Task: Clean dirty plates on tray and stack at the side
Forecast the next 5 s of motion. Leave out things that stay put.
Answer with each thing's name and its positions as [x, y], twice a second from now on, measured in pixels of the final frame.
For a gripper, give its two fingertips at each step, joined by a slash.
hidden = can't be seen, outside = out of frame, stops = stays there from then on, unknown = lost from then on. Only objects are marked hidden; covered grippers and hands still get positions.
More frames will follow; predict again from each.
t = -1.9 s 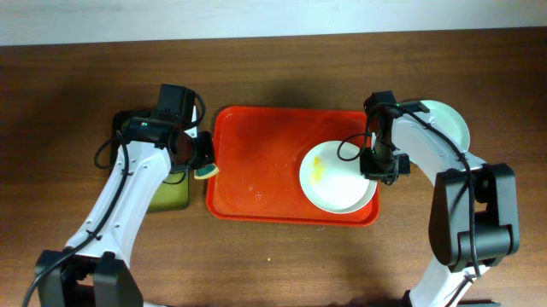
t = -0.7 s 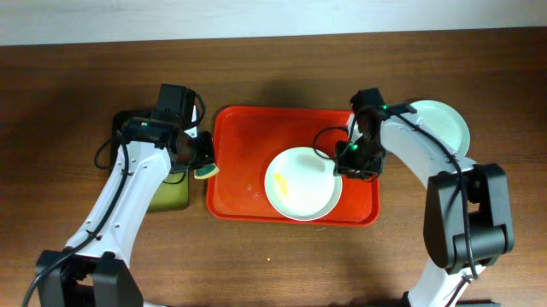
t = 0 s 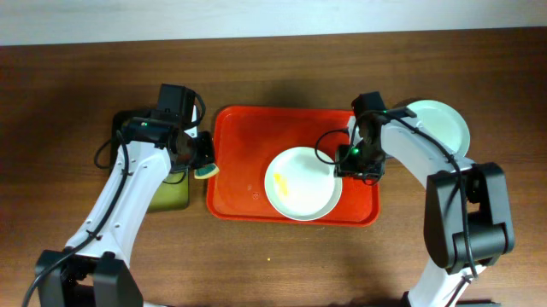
white plate: [303, 183] [303, 183] [300, 180] [297, 177] [280, 175] [280, 173] [279, 172] stops
green and yellow sponge: [204, 159] [204, 159] [211, 155] [217, 152] [238, 149] [254, 160] [263, 163] [270, 161] [262, 161] [276, 174] [260, 171]
robot's left gripper: [202, 158]/[202, 158] [202, 158]/[202, 158] [209, 156]/[209, 156] [215, 150]/[215, 150] [238, 148]/[238, 148] [271, 167]/[271, 167] [245, 166]/[245, 166] [285, 165]/[285, 165] [245, 163]/[245, 163] [277, 169]/[277, 169] [245, 177]/[245, 177]
robot's right gripper: [336, 175]/[353, 177] [337, 183]/[340, 183] [333, 182]/[333, 182] [332, 181]/[332, 181] [316, 178]/[316, 178] stops

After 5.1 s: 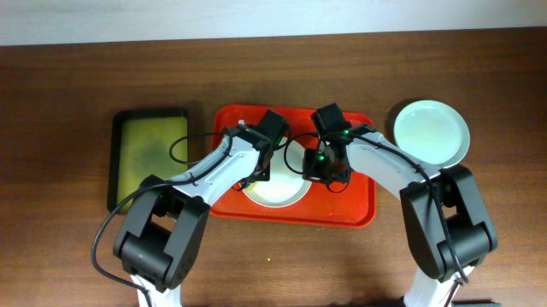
white plate: [276, 171] [276, 172] [278, 172] [291, 167] hidden hidden [313, 128] [313, 129] [338, 120] [393, 122] [439, 134]
green and yellow sponge: [255, 170] [254, 167] [243, 160] [195, 142] [156, 156] [154, 158] stops
robot's left gripper: [240, 173]/[240, 173] [271, 161]/[271, 161] [240, 166]/[240, 166] [174, 136]/[174, 136] [148, 158]/[153, 155] [122, 148]/[157, 125] [120, 143]/[158, 117] stops
robot's right gripper: [312, 178]/[313, 178] [314, 178]/[314, 178] [313, 178]/[313, 178] [335, 156]/[335, 156] [326, 128]/[326, 128] [323, 110]/[323, 110] [316, 113]/[316, 113] [309, 121]/[309, 120] [344, 121]/[344, 121] [448, 134]/[448, 134] [472, 152]/[475, 154]

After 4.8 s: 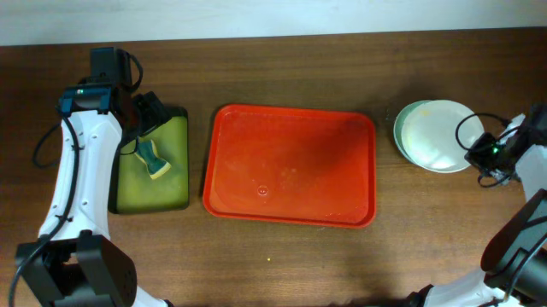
white plate: [442, 136] [434, 133] [431, 132] stops
robot's right gripper: [476, 158]/[476, 158] [446, 139]/[473, 159] [425, 157]/[462, 182] [421, 159]/[456, 185] [397, 185]/[449, 187] [395, 192]/[439, 197] [390, 181]/[432, 186] stops

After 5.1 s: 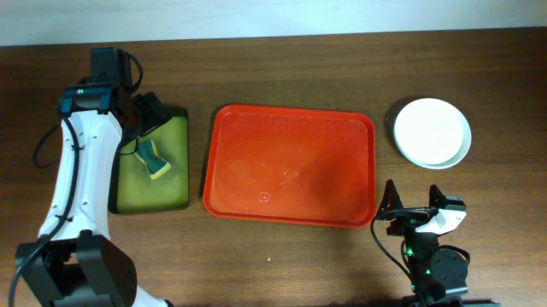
robot's left gripper: [120, 143]/[158, 117] [120, 143]/[158, 117] [113, 158]/[153, 132] [105, 217]/[143, 186] [106, 230]/[141, 201] [122, 188]/[173, 185] [124, 200]/[170, 190] stops

